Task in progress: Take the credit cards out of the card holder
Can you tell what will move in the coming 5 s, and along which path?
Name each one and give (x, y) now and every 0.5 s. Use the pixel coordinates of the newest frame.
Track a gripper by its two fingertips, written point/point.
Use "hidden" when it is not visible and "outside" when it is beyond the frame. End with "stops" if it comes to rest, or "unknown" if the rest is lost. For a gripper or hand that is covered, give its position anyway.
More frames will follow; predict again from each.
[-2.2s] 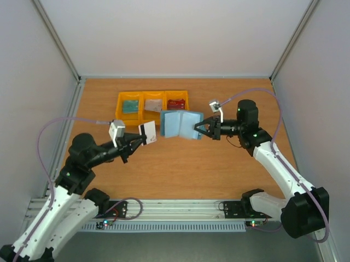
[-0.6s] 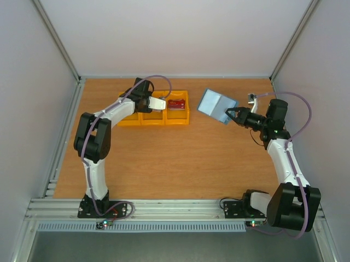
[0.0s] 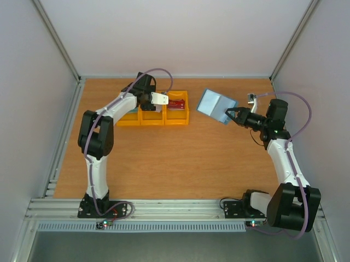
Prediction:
blue card holder: (217, 106) (217, 104) (217, 104) (217, 104) (215, 103) (188, 118) (175, 136) (164, 140) (158, 137) (157, 137) (160, 143)
robot's left gripper: (154, 92)/(154, 107) (157, 107)/(156, 109) (155, 115)/(155, 116) (157, 109)/(157, 111) (155, 109)/(155, 114) (153, 104)/(154, 119) (151, 136)/(154, 157) (152, 136)/(155, 152) (156, 135)/(159, 152) (154, 133)/(158, 141) (157, 141)/(157, 141)
robot's right gripper: (225, 111)/(225, 111) (225, 110)/(225, 110) (225, 109)/(225, 109) (225, 109)/(225, 109) (224, 109)/(224, 108) (200, 121)/(200, 120) (189, 136)/(189, 135) (176, 143)/(176, 143) (168, 137)/(168, 136) (165, 134)/(165, 134) (176, 151)/(176, 140)

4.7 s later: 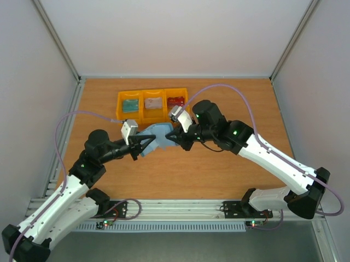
blue card holder: (157, 138) (160, 145) (160, 148) (161, 151) (163, 148) (172, 135) (176, 131) (174, 140) (173, 149) (171, 152) (170, 146)
robot's left gripper: (154, 136)/(155, 136) (158, 143)/(159, 144) (159, 145)/(159, 146) (159, 146)/(160, 147) (160, 147)/(160, 148) (159, 147)/(159, 160) (153, 150)/(154, 156) (164, 145)/(162, 164) (168, 144)/(167, 160) (168, 154)/(168, 155) (166, 148)/(166, 149)
robot's right gripper: (166, 137)/(167, 135) (177, 149)/(177, 139) (176, 154)/(176, 148) (178, 155)/(178, 154) (173, 143)/(173, 143) (181, 130)/(181, 130) (190, 133)/(190, 133) (186, 142)/(186, 142) (176, 147)/(176, 146) (174, 151)/(174, 151) (188, 134)/(193, 124)

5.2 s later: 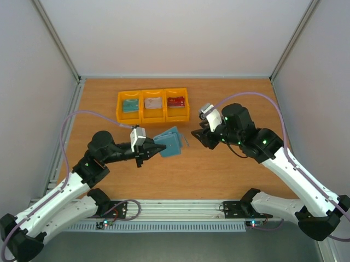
blue card holder: (169, 142) (168, 157) (167, 163) (167, 159) (168, 156) (169, 153) (169, 152) (168, 150) (168, 149) (168, 149) (170, 153)
robot's left gripper: (165, 145)/(165, 146) (163, 162)/(163, 163) (163, 163)/(163, 164) (164, 156)/(164, 157) (164, 154)/(164, 155) (165, 155)/(165, 157) (166, 151)/(166, 152) (166, 150)/(166, 151) (166, 149)/(166, 151) (166, 151)/(166, 152) (167, 152)/(167, 153)
robot's right gripper: (193, 135)/(198, 124) (194, 155)/(194, 142) (183, 159)/(181, 152) (180, 163)/(177, 153) (180, 171)/(177, 160) (182, 167)/(180, 160) (176, 160)/(176, 157) (173, 157)/(172, 153) (171, 156)/(170, 150) (171, 155)/(170, 147) (176, 163)/(172, 146)

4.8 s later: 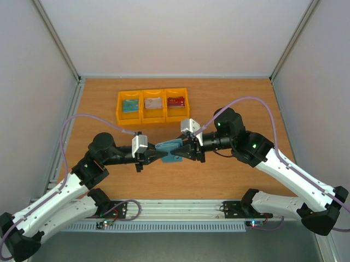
blue card holder: (170, 151) (171, 155) (171, 156) (171, 153) (171, 153) (171, 153) (171, 154) (171, 152) (170, 151) (166, 147) (153, 125)
robot's left gripper: (167, 151)/(167, 153) (167, 156)/(167, 157) (167, 157)/(167, 159) (167, 154)/(167, 155) (168, 155)/(168, 157) (168, 157)/(168, 158) (168, 153)/(168, 155) (169, 153)/(169, 154) (169, 152)/(169, 153) (167, 152)/(167, 154) (154, 132)/(156, 133)
robot's right gripper: (171, 153)/(171, 145) (185, 168)/(180, 146) (180, 168)/(176, 154) (175, 162)/(173, 152) (184, 169)/(178, 152) (183, 166)/(178, 151) (177, 159)/(176, 154) (173, 158)/(172, 153) (172, 156)/(172, 152) (168, 152)/(167, 149) (177, 132)/(182, 123)

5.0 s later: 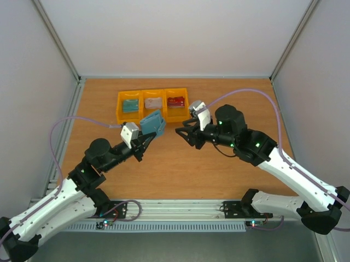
blue card holder: (153, 124) (160, 144) (163, 153) (168, 152) (177, 137) (179, 132) (178, 133) (179, 141) (179, 143) (177, 147) (179, 163)
robot's left gripper: (154, 132)/(155, 133) (161, 151)/(161, 152) (164, 159)/(164, 160) (164, 158)/(165, 162) (158, 143)/(159, 147) (173, 147)/(176, 155) (179, 143)/(180, 147) (177, 146)/(177, 146) (177, 148)/(177, 148) (176, 150)/(176, 150) (177, 167)/(177, 167)
robot's right gripper: (176, 132)/(181, 123) (170, 149)/(174, 124) (165, 155)/(164, 144) (166, 152)/(166, 150) (179, 133)/(179, 132) (179, 130)/(180, 129) (179, 132)/(179, 131) (181, 138)/(181, 137) (179, 144)/(180, 142) (177, 146)/(178, 145) (177, 161)/(177, 160)

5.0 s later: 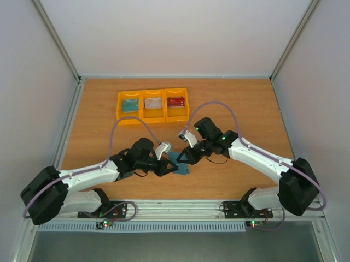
blue card holder: (179, 163) (176, 164) (176, 164) (177, 164) (177, 164) (176, 155) (179, 151) (180, 155) (181, 155) (183, 154) (182, 151)
robot's left gripper: (177, 167)/(177, 167) (174, 167)/(174, 167) (174, 168)/(174, 168) (174, 166)/(174, 166) (174, 162)/(177, 162) (162, 144)/(165, 151) (166, 145)/(164, 165) (171, 147)/(170, 160) (175, 157)/(175, 159) (176, 155)/(176, 157) (175, 153)/(175, 155)
robot's right gripper: (177, 161)/(177, 160) (174, 162)/(175, 161) (174, 165)/(175, 162) (177, 168)/(177, 167) (178, 165)/(178, 165) (177, 156)/(177, 154) (183, 155)/(182, 152) (184, 157)/(183, 155) (185, 158)/(183, 156) (183, 158)/(182, 154) (183, 157)/(180, 148)

